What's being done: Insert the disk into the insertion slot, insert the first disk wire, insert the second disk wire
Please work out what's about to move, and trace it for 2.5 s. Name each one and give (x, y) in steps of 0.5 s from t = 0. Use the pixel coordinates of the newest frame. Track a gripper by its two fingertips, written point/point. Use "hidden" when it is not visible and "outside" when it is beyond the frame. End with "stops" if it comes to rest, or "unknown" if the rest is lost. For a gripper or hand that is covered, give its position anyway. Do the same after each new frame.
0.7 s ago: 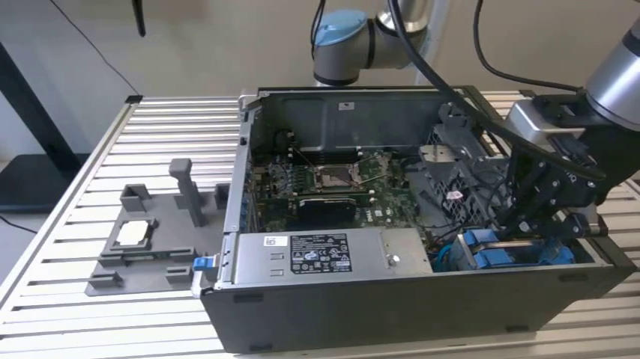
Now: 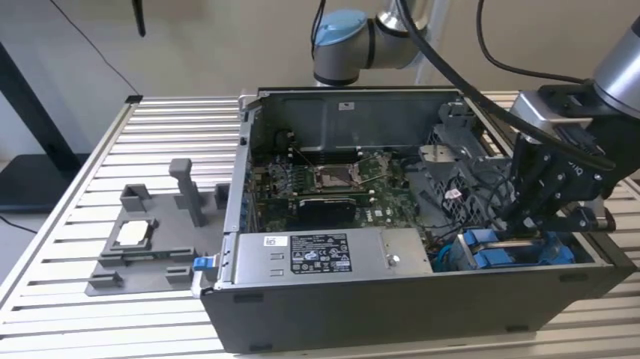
gripper: (508, 220)/(513, 230) (512, 213)/(518, 223) (515, 209)/(521, 219) (518, 208)/(524, 218) (522, 202)/(528, 212) (522, 202)/(528, 212)

